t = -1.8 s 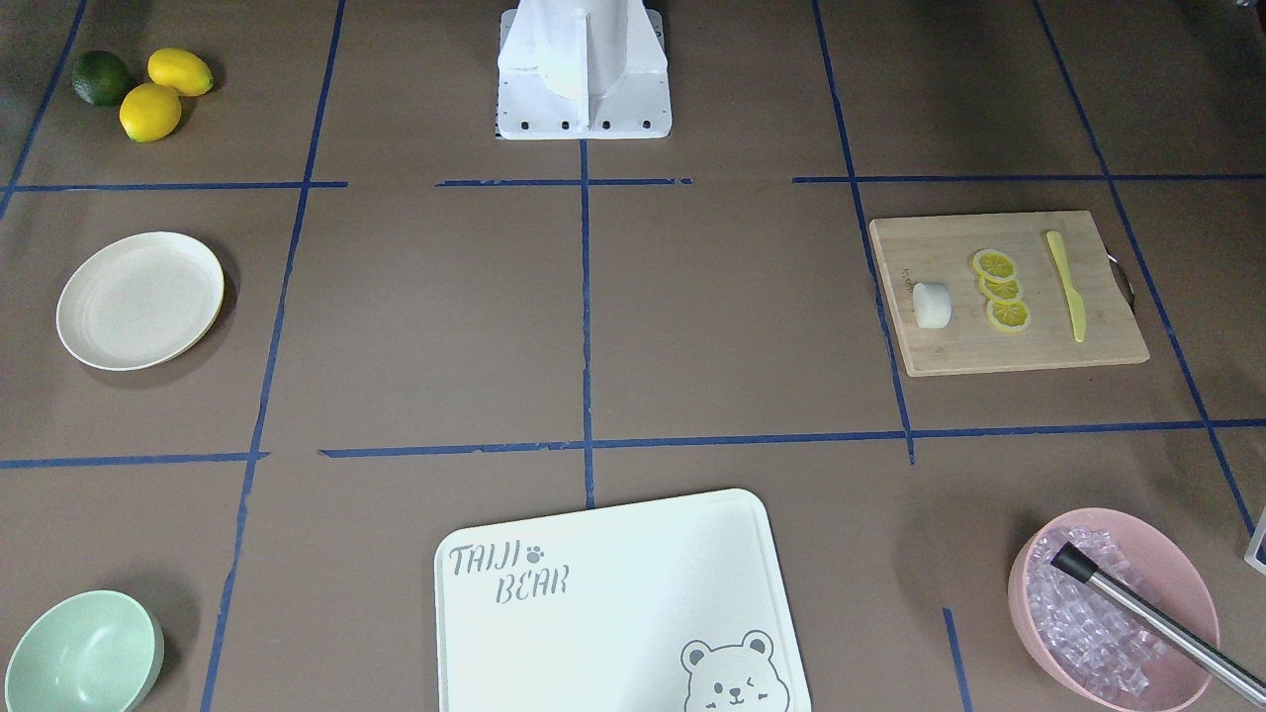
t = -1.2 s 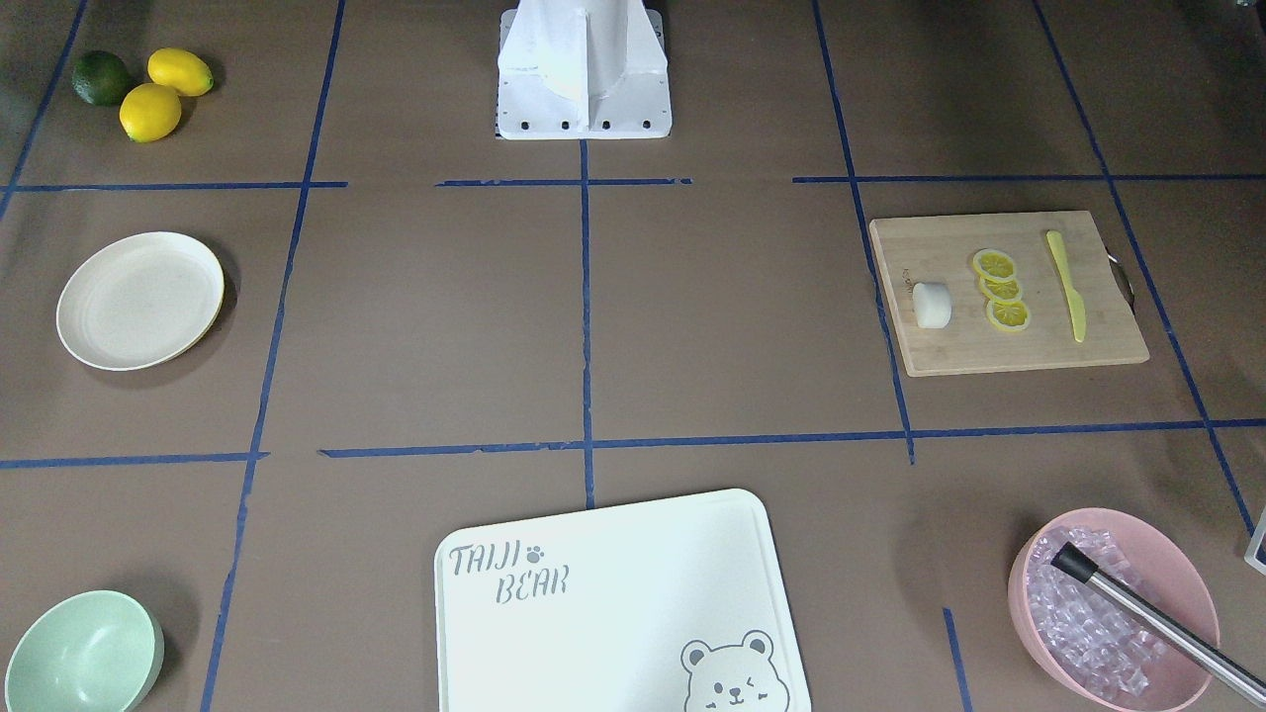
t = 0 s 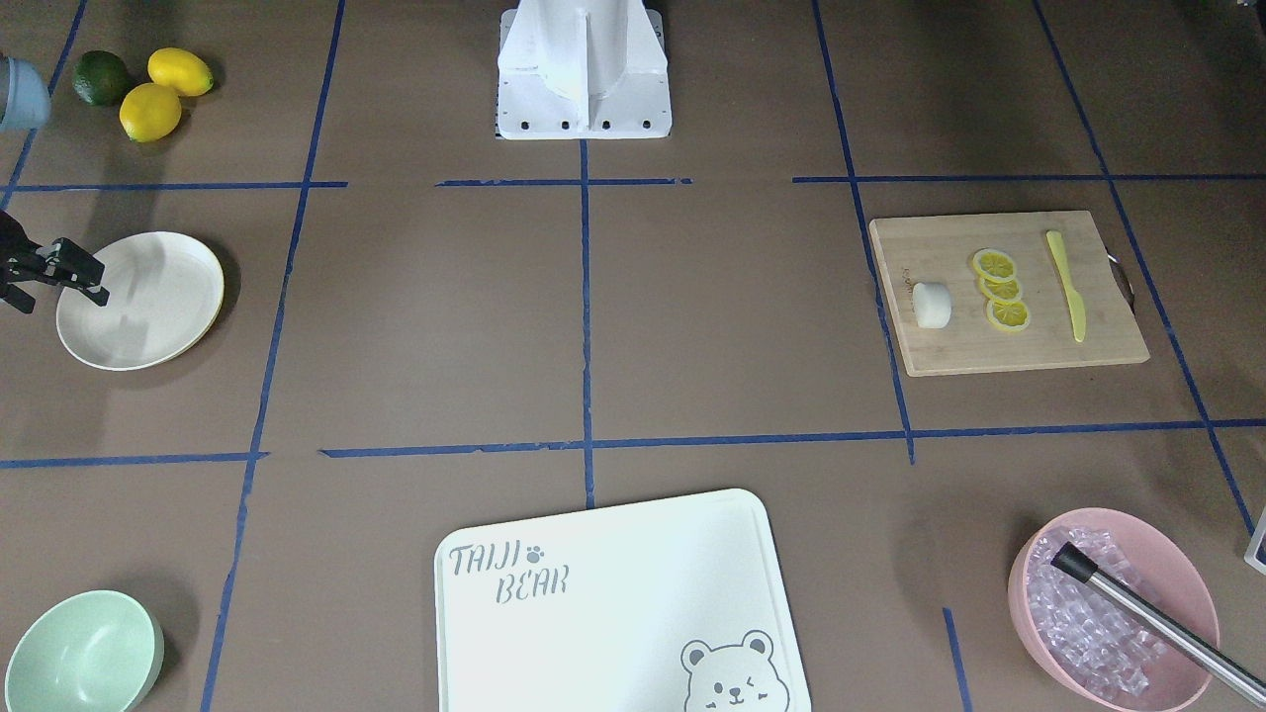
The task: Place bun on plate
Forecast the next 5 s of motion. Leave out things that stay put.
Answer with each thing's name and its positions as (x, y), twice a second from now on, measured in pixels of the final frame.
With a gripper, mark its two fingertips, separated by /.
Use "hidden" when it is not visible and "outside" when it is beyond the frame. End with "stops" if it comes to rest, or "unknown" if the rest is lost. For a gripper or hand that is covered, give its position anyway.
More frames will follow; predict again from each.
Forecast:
white round plate: (140, 301) (160, 303) (179, 305) (199, 306) (376, 322) (468, 324) (541, 324) (589, 324) stops
robot's right gripper: (106, 301)/(38, 308) (97, 304)/(49, 307) (82, 307)/(73, 308) (120, 305)/(117, 305) (291, 319)/(288, 320) (481, 309)/(478, 309) (522, 305)/(517, 305) (491, 332)/(455, 326) (314, 365)/(234, 365) (19, 348)/outside outside

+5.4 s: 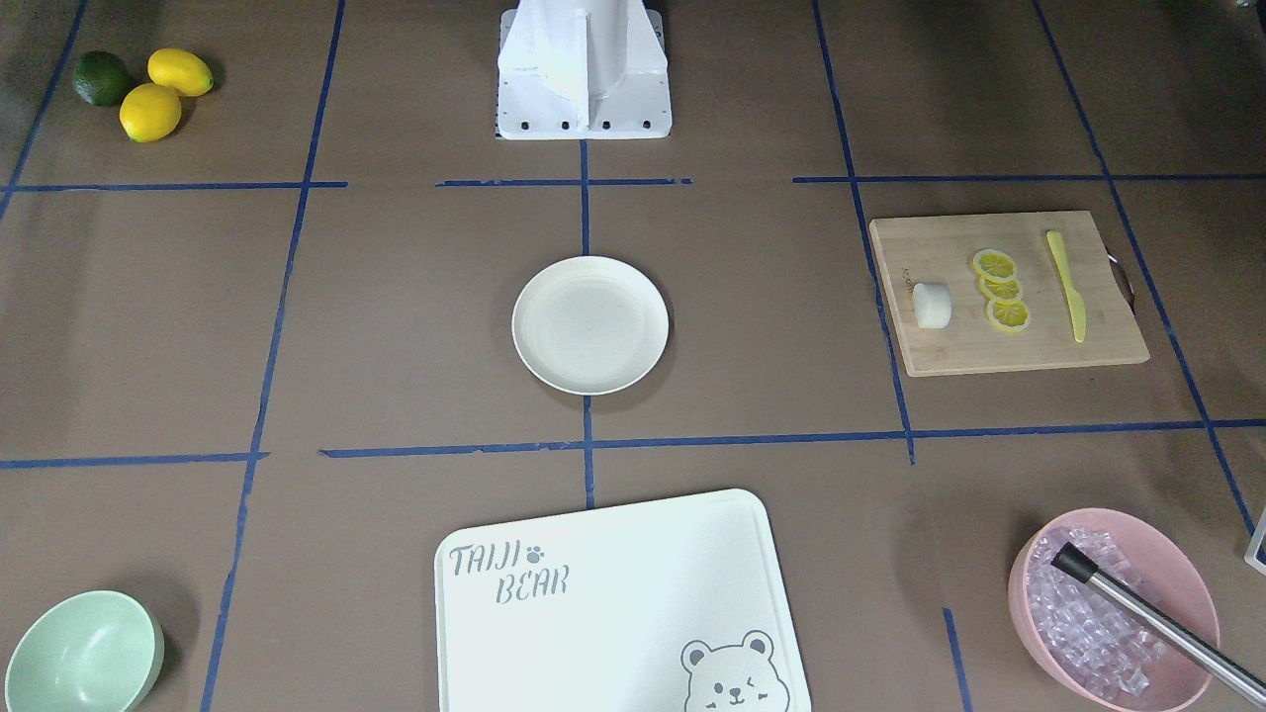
small white bun: (932, 305) (932, 305) (932, 305) (926, 306) (919, 308) (910, 310) (750, 301) (668, 304) (595, 307) (572, 309) (572, 309)
robot's left gripper: outside (1122, 276)/(1050, 263) (1003, 288)/(935, 280) (966, 320)/(901, 312) (948, 322)/(911, 318) (910, 321)/(896, 320) (759, 310)/(744, 311) (595, 309)/(580, 313) (588, 312)/(565, 319) (611, 300)/(548, 313) (738, 273)/(668, 271)

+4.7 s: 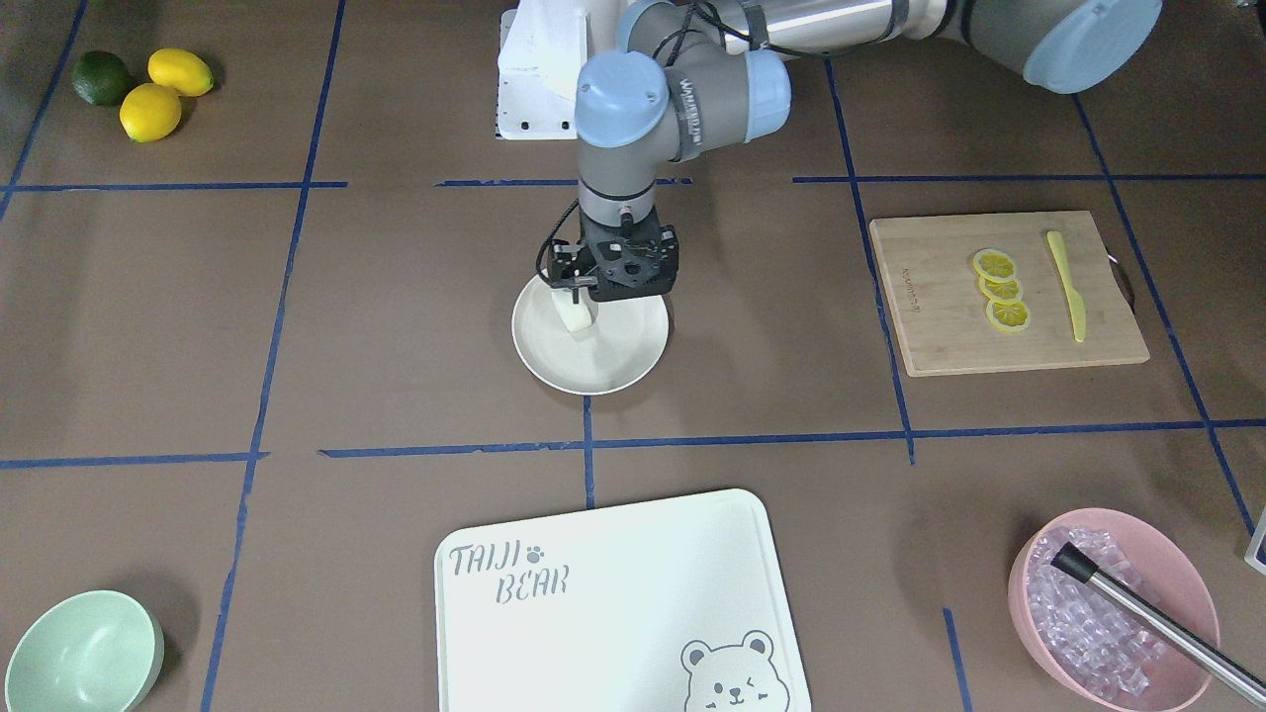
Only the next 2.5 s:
robot's left gripper: (645, 291)/(578, 300) (832, 264)/(760, 253) (1132, 267)/(1055, 244) outside/(1243, 230) outside outside

